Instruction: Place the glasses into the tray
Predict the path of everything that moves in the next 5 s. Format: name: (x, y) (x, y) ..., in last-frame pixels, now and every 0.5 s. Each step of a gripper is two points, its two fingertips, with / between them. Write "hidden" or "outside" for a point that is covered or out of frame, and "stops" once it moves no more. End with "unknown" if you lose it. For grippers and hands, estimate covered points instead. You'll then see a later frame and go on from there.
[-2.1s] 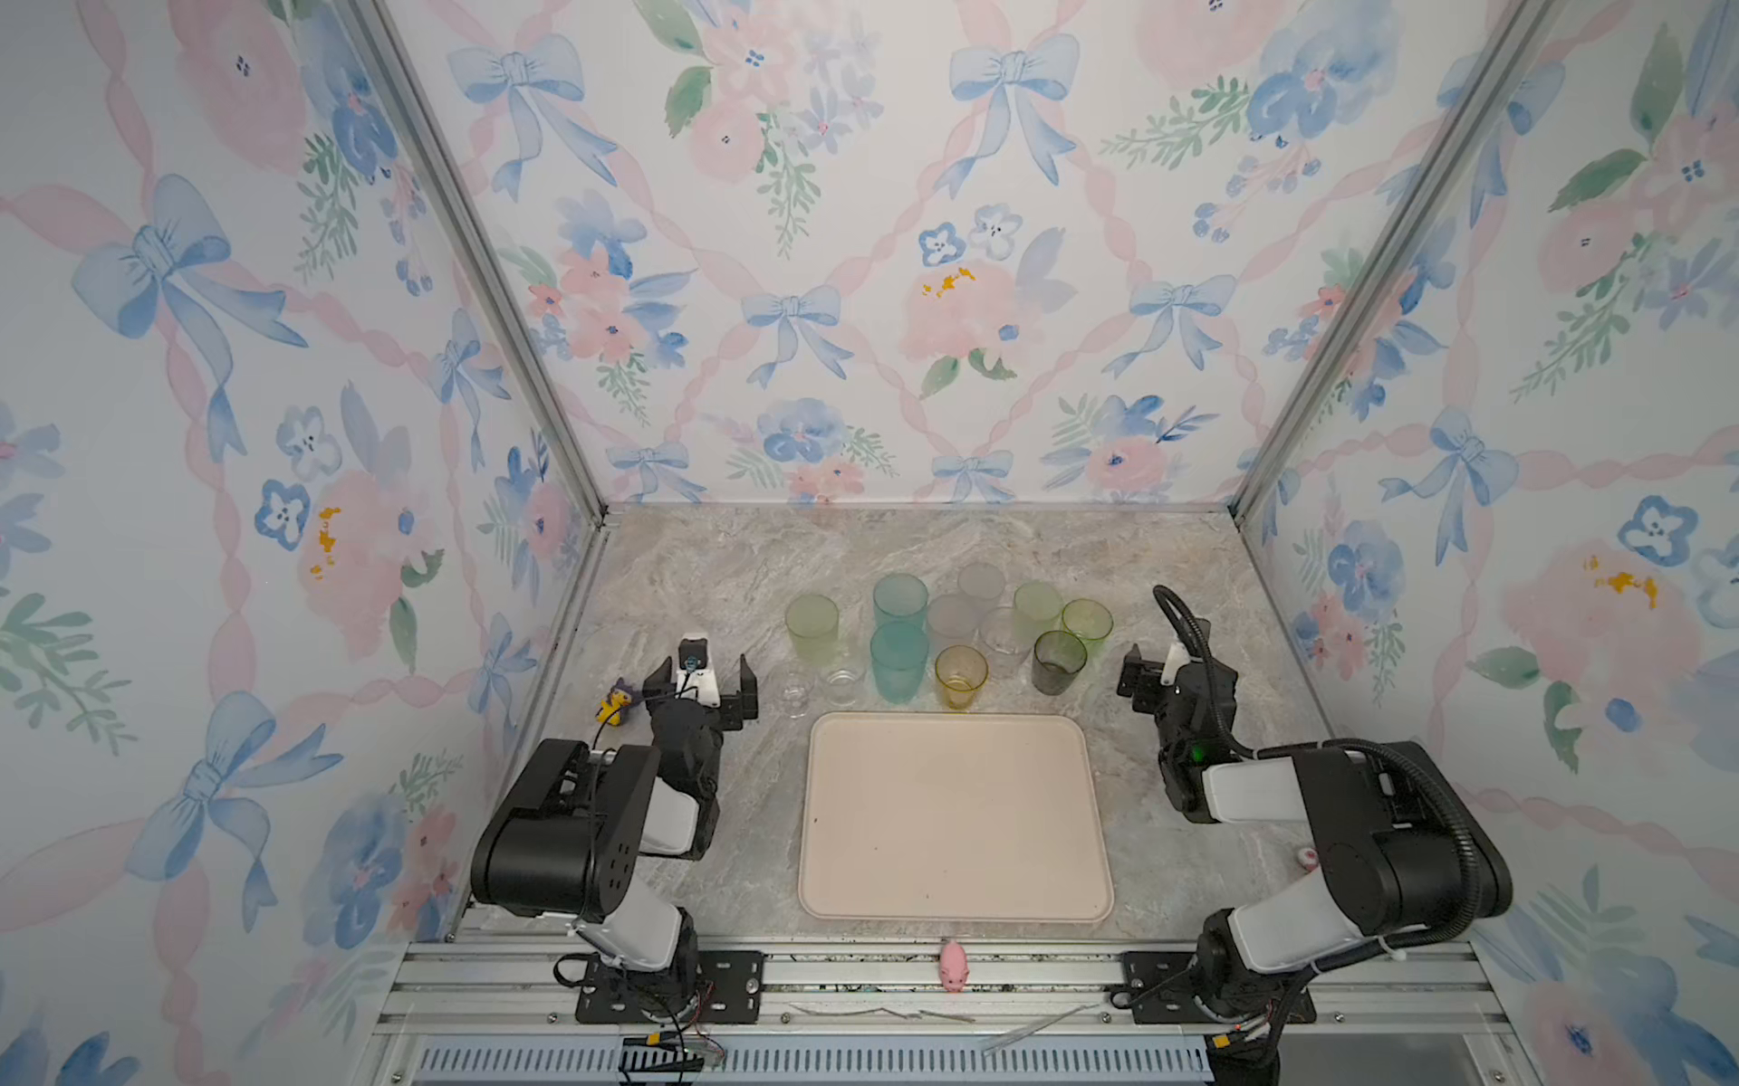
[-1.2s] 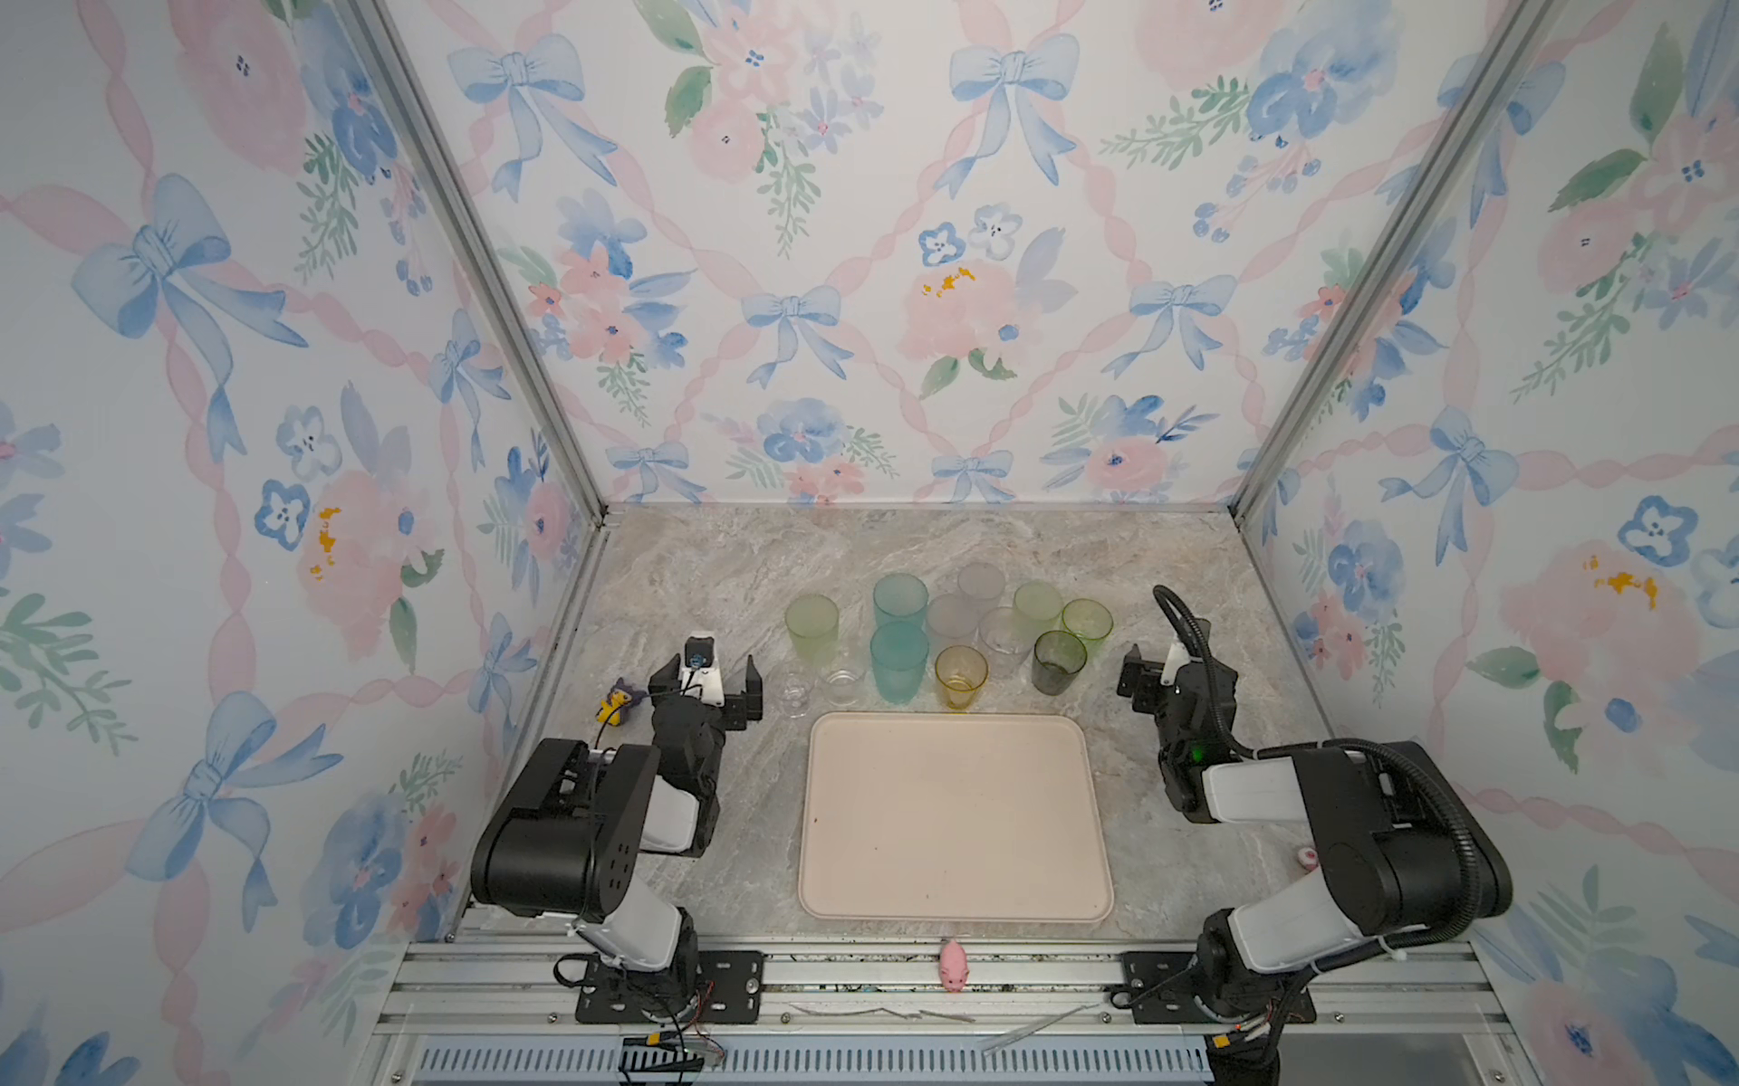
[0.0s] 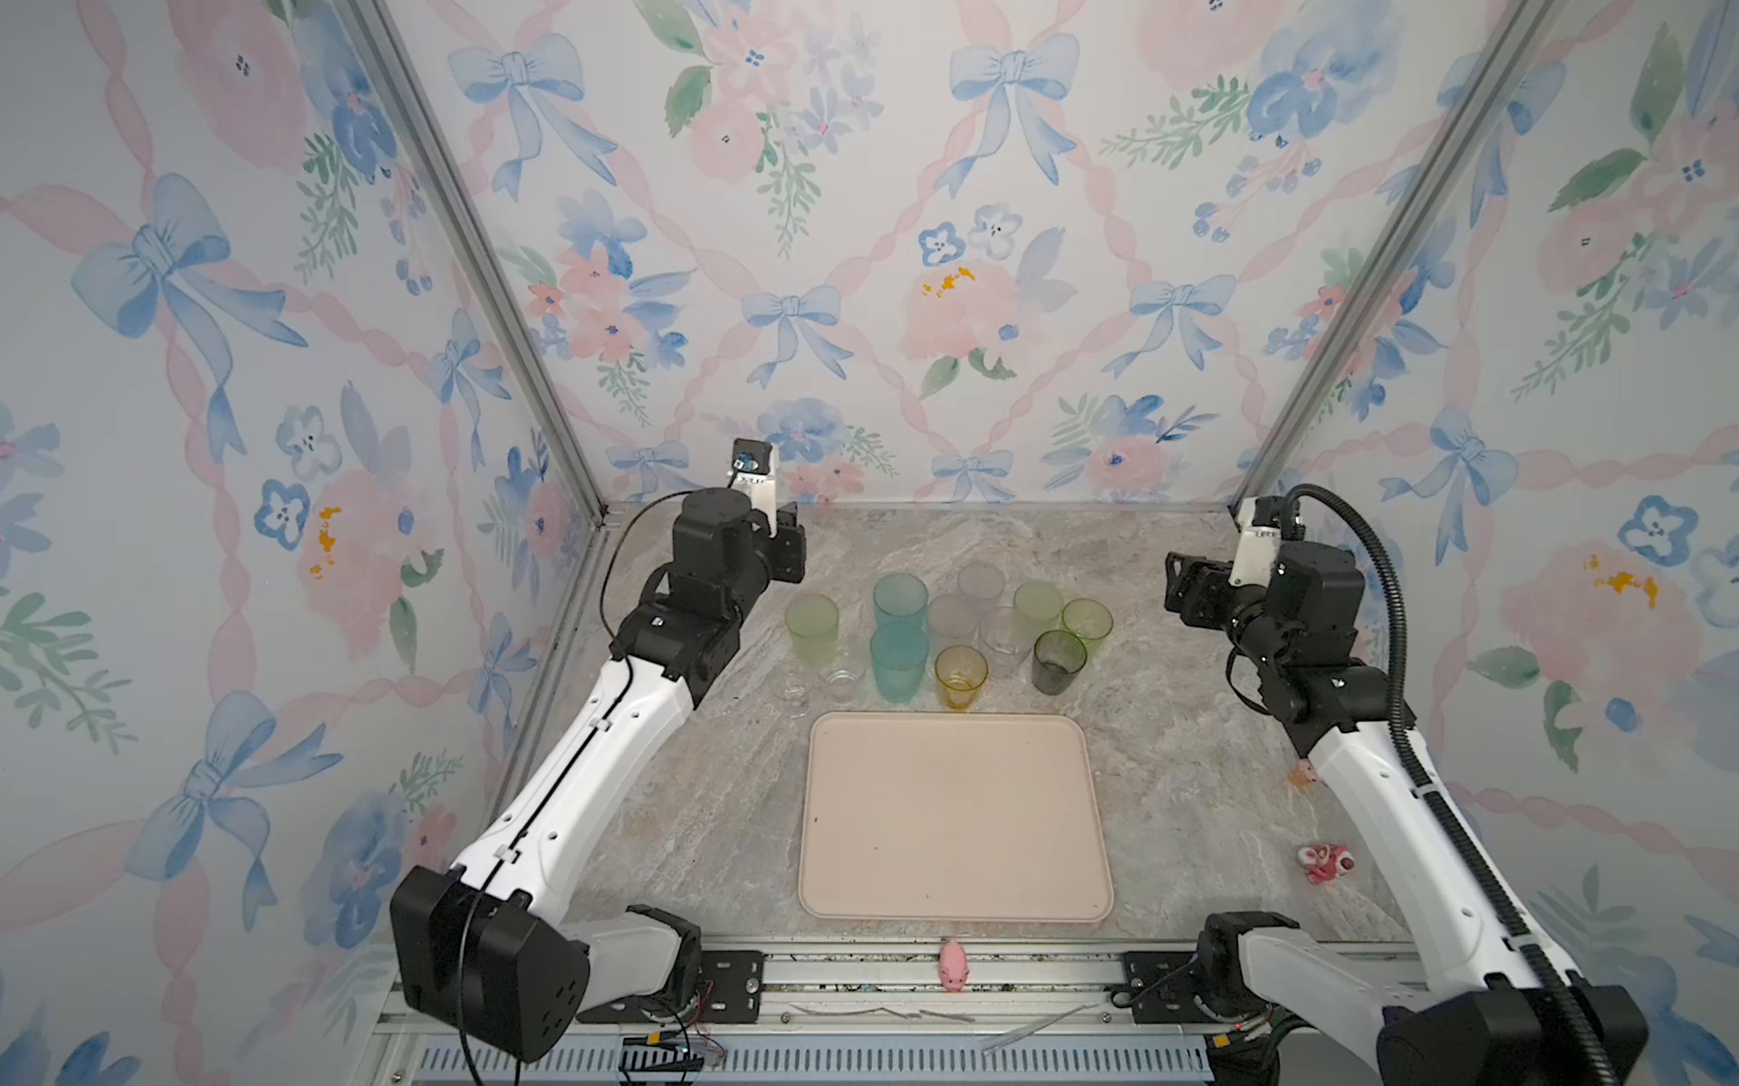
teal glass: (899, 608) (899, 608) (899, 608) (899, 608) (899, 608) (899, 608) (894, 594) (886, 559) (891, 581) (943, 712) (1016, 809)
robot's left gripper: (772, 505)/(794, 508) (857, 540)/(874, 547) (869, 562)/(887, 569) (873, 577)/(889, 584) (874, 586)/(887, 592) (877, 591)/(883, 593) (881, 585)/(882, 585) (867, 542)/(868, 542) (866, 551)/(866, 551) (903, 690)/(903, 691) (1020, 786)/(1020, 787)
robot's right gripper: (1171, 558)/(1226, 566) (1114, 613)/(1164, 618) (1099, 621)/(1148, 624) (1098, 617)/(1148, 620) (1098, 615)/(1148, 618) (1097, 617)/(1147, 620) (1094, 619)/(1143, 622) (1096, 619)/(1145, 623) (1101, 627)/(1151, 632) (1104, 635)/(1155, 641) (1099, 642)/(1150, 649)

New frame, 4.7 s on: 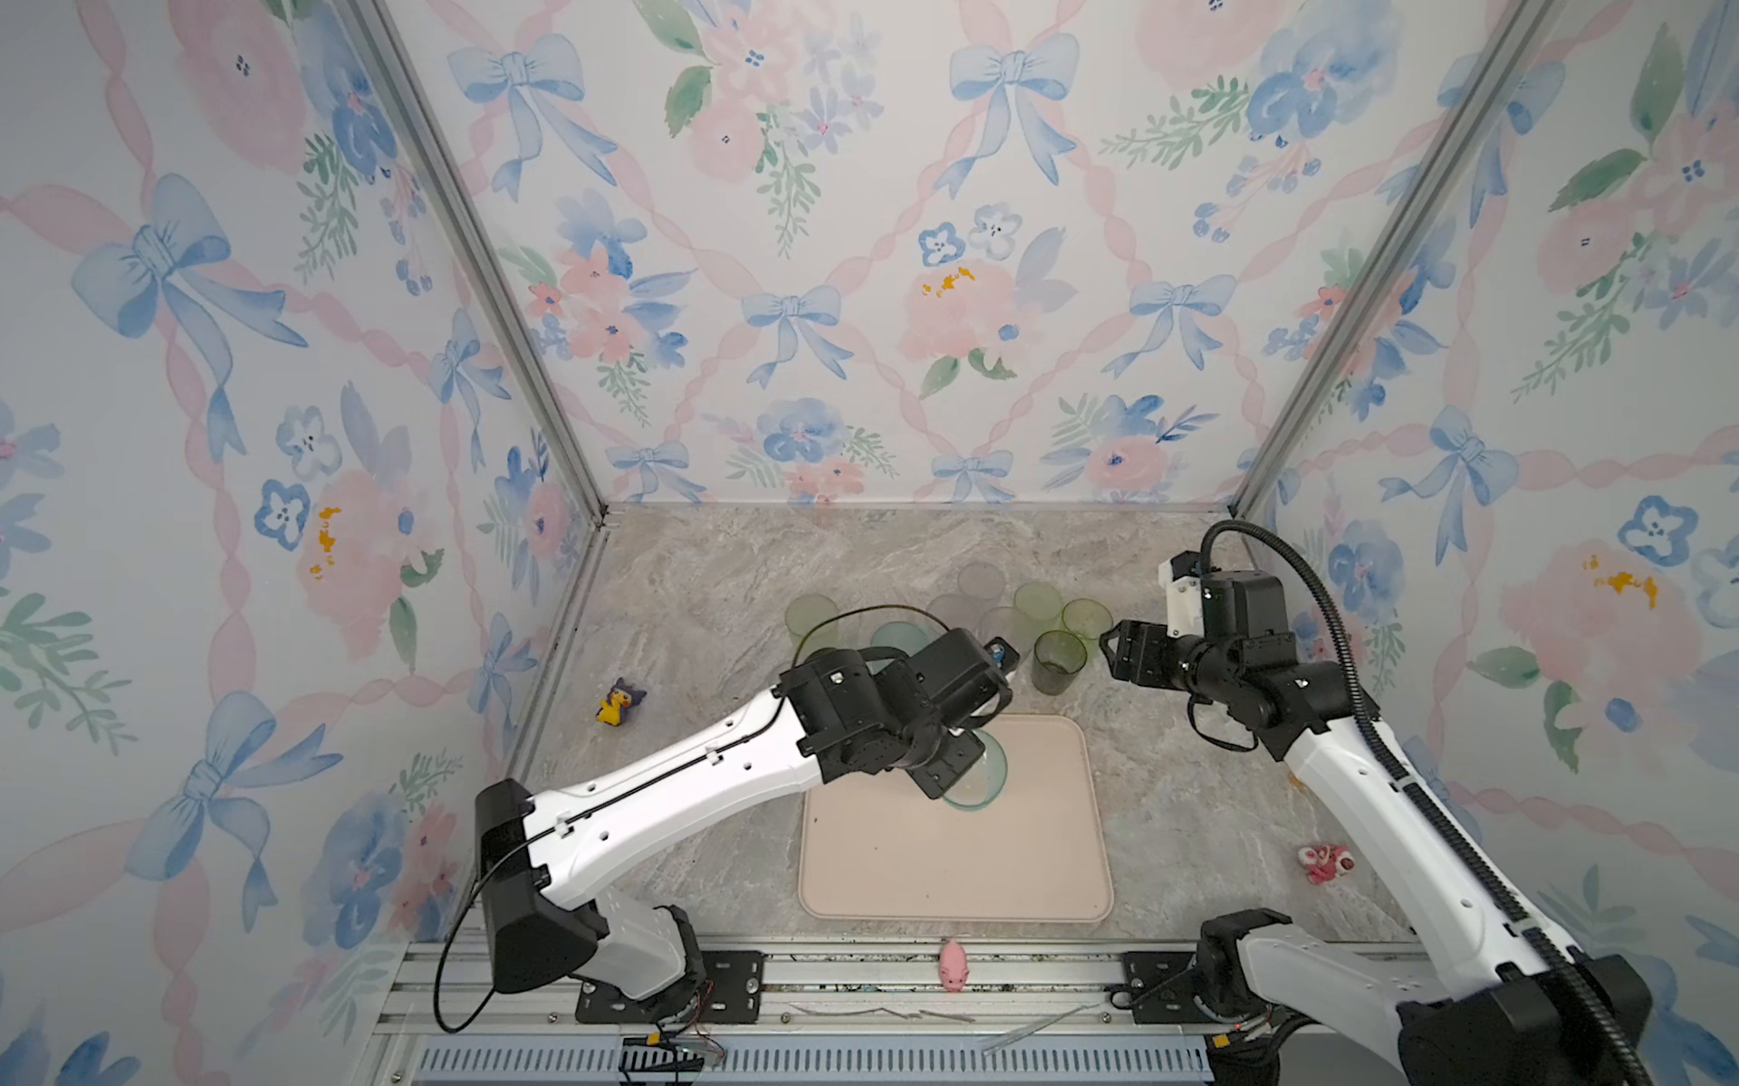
teal glass: (970, 768) (1039, 829) (1085, 863) stops
robot's left gripper: (947, 739)/(947, 740) (1046, 803)/(1046, 804) (1073, 829)/(1074, 829) (1074, 825)/(1074, 826) (1075, 827)/(1075, 828) (1074, 826)/(1079, 833) (1076, 821)/(1084, 833) (1079, 809)/(1092, 830) (973, 643)/(991, 658) (879, 604)/(897, 614) (872, 617)/(888, 626)

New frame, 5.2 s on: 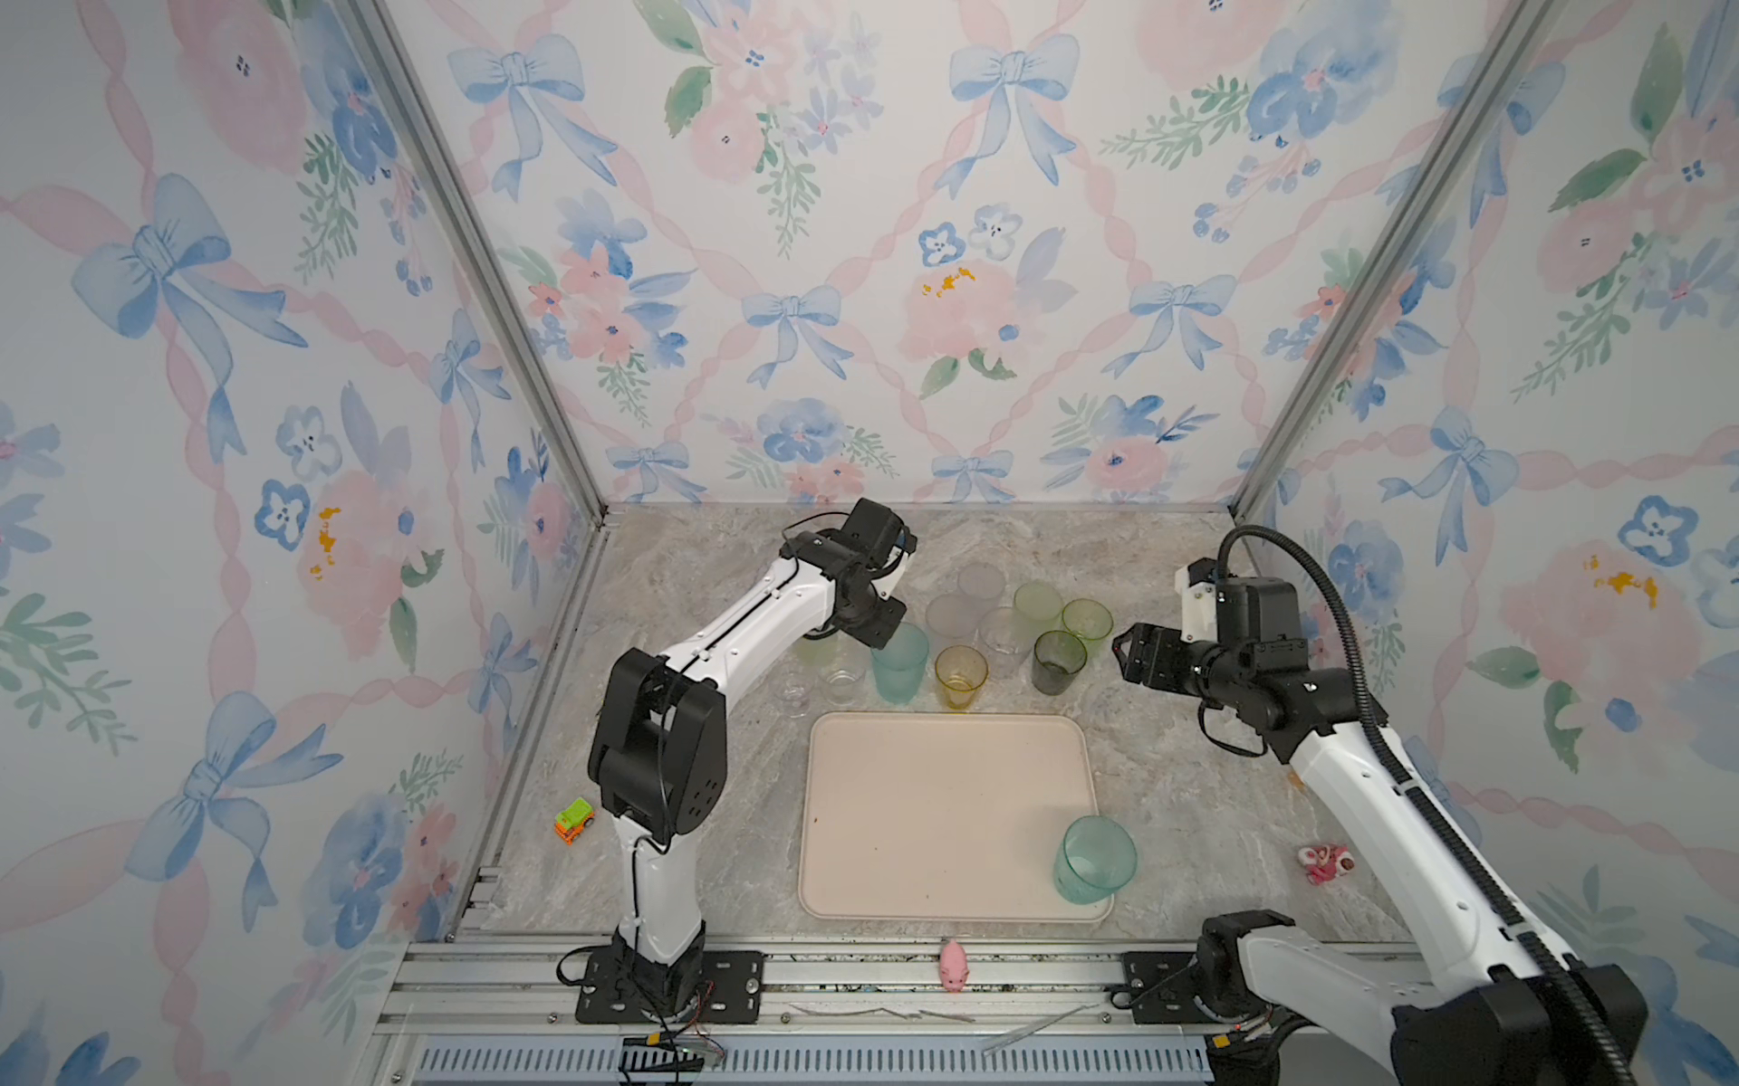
teal glass: (899, 662) (899, 662) (899, 662) (899, 652) (897, 626) (984, 769) (1024, 839) stops
robot's left gripper: (869, 623)/(884, 631) (873, 633)/(885, 640) (877, 636)/(881, 638) (878, 630)/(881, 631) (874, 600)/(878, 602) (988, 622)/(992, 626) (995, 636)/(998, 640) (940, 716)/(950, 729) (884, 729)/(902, 740) (819, 681)/(842, 689) (791, 683)/(817, 691)
robot's right gripper: (1114, 645)/(1166, 655) (1113, 645)/(1165, 655) (1113, 645)/(1165, 655) (1113, 645)/(1165, 655) (1113, 645)/(1165, 655) (1117, 647)/(1169, 658) (1102, 656)/(1155, 664) (1092, 669)/(1146, 671) (1032, 741)/(1059, 714) (965, 852)/(986, 811) (961, 894)/(973, 855)

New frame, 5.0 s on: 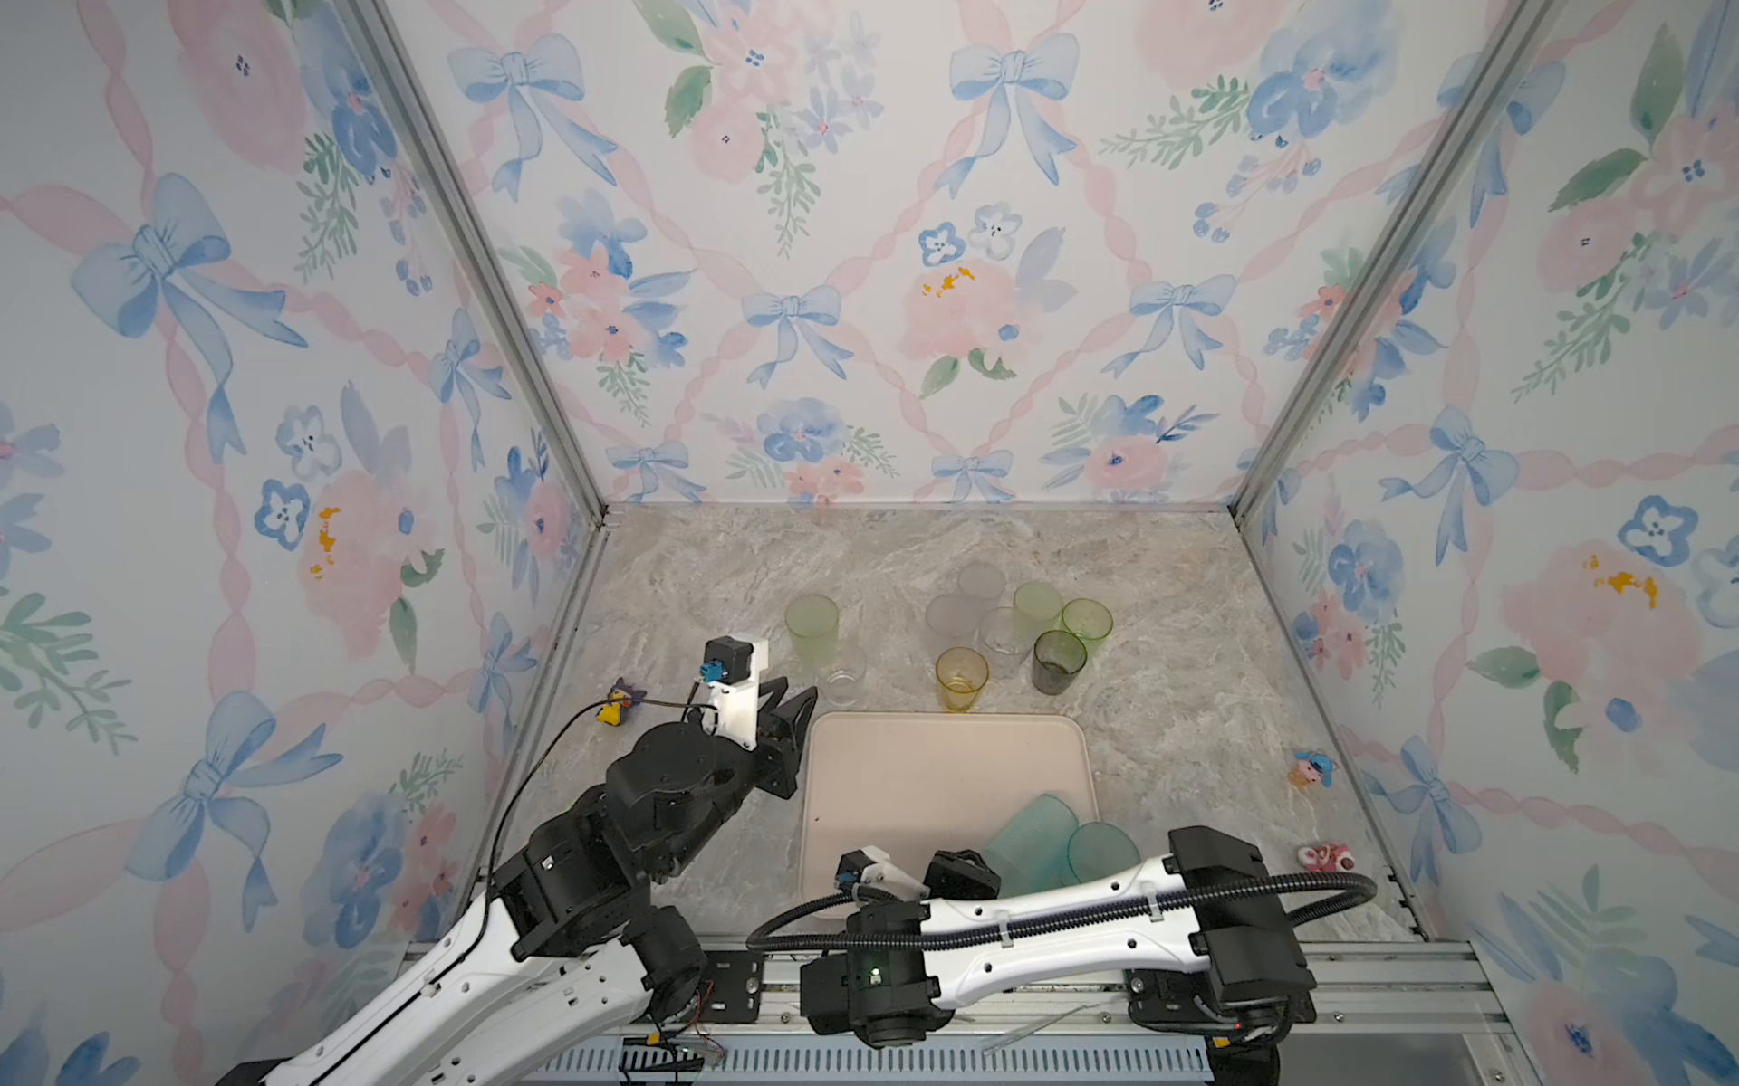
teal glass: (1027, 844) (1028, 842) (1029, 840) (1029, 839) (1027, 841) (1019, 838) (991, 790) (1024, 728) (1081, 774) (1068, 782) (1073, 794)
robot's left gripper: (791, 683)/(817, 691) (755, 688)/(783, 696) (747, 689)/(776, 697) (734, 693)/(765, 702) (724, 694)/(756, 702) (720, 697)/(752, 705) (722, 695)/(754, 704) (745, 691)/(777, 700) (821, 690)/(847, 699) (849, 673)/(874, 682) (852, 672)/(876, 682)
robot's right gripper: (961, 894)/(973, 855) (981, 910)/(990, 871) (996, 888)/(1001, 853) (1006, 863)/(1008, 836) (1011, 859)/(1010, 838) (1009, 830)/(1009, 827) (967, 775)/(967, 773) (1046, 695)/(1048, 693) (1114, 751)/(1116, 750) (1099, 765)/(1100, 765) (1106, 783)/(1108, 783)

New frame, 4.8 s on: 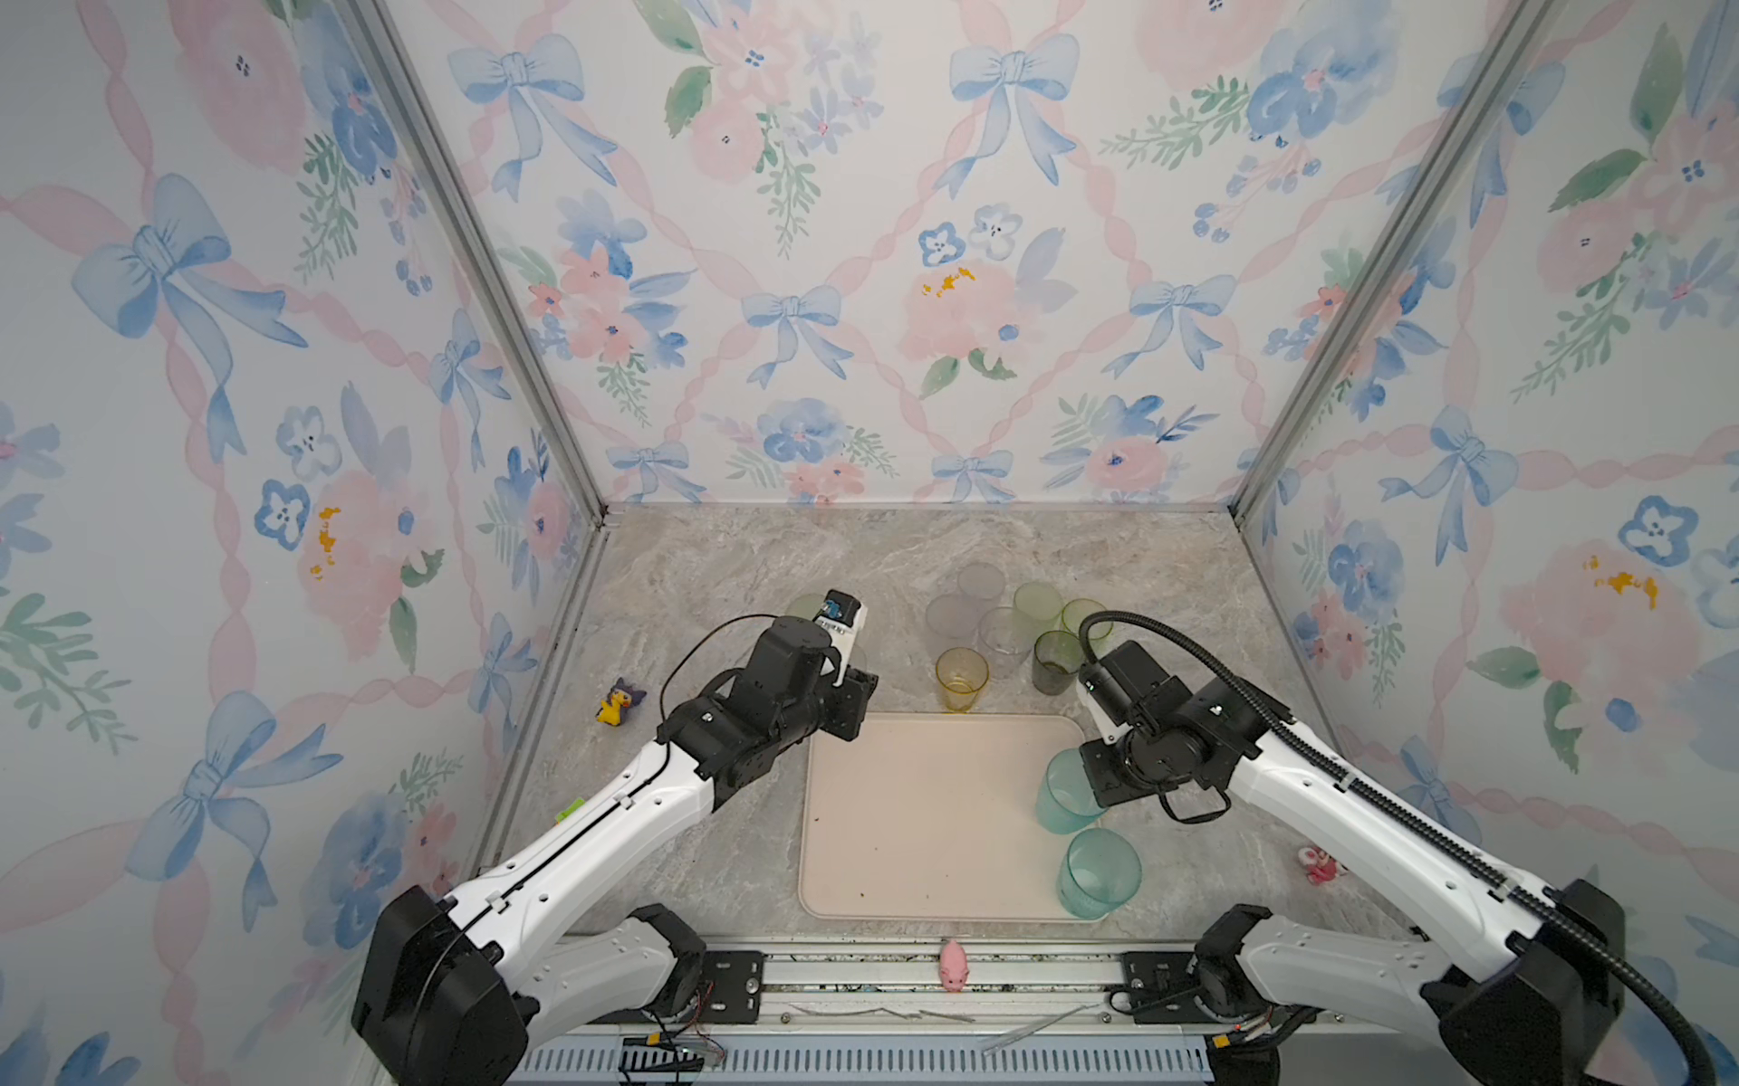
tall pale green glass: (812, 630) (812, 630) (812, 630) (812, 630) (812, 630) (812, 630) (812, 630) (812, 630) (812, 630) (814, 626) (824, 595)
robot's left gripper: (851, 672)/(875, 681) (852, 673)/(877, 683) (851, 672)/(877, 683) (850, 674)/(877, 685) (852, 668)/(878, 679) (777, 593)/(795, 595) (782, 599)/(794, 599) (777, 611)/(791, 613) (782, 616)/(794, 617) (793, 614)/(794, 614) (786, 589)/(786, 589)
robot's right gripper: (1104, 777)/(1106, 776) (1103, 782)/(1105, 782) (1102, 784)/(1106, 783) (1092, 785)/(1112, 780) (1087, 758)/(1137, 750) (1106, 679)/(1160, 674) (1079, 663)/(1130, 657) stops

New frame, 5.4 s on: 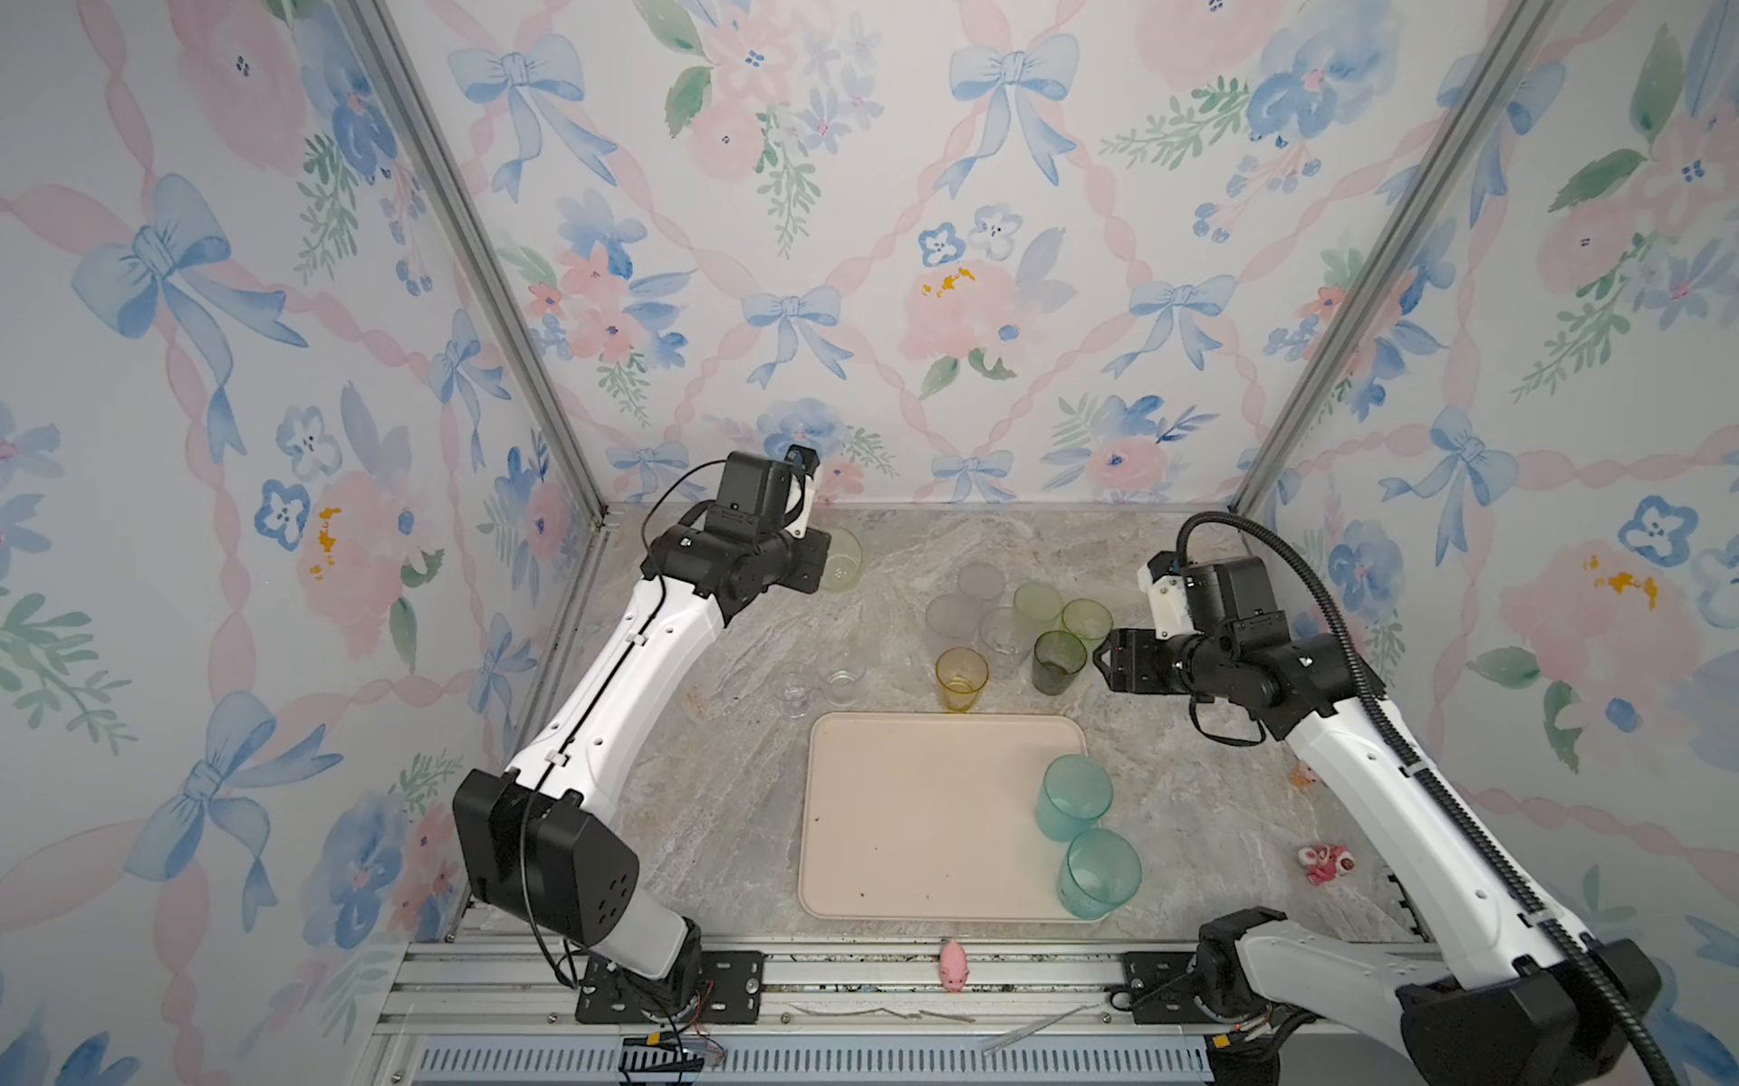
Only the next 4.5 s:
tall pale green glass: (834, 562) (959, 669) (1012, 711) (1033, 717) (1038, 730) (1043, 736) stops
robot's left gripper: (808, 549)/(809, 549) (940, 644)/(941, 644) (996, 681)/(996, 681) (1020, 687)/(1020, 687) (1026, 702)/(1026, 702) (1031, 708)/(1031, 708) (1037, 707)/(1039, 709) (1037, 702)/(1046, 714) (1043, 677)/(1057, 693) (941, 571)/(953, 579)

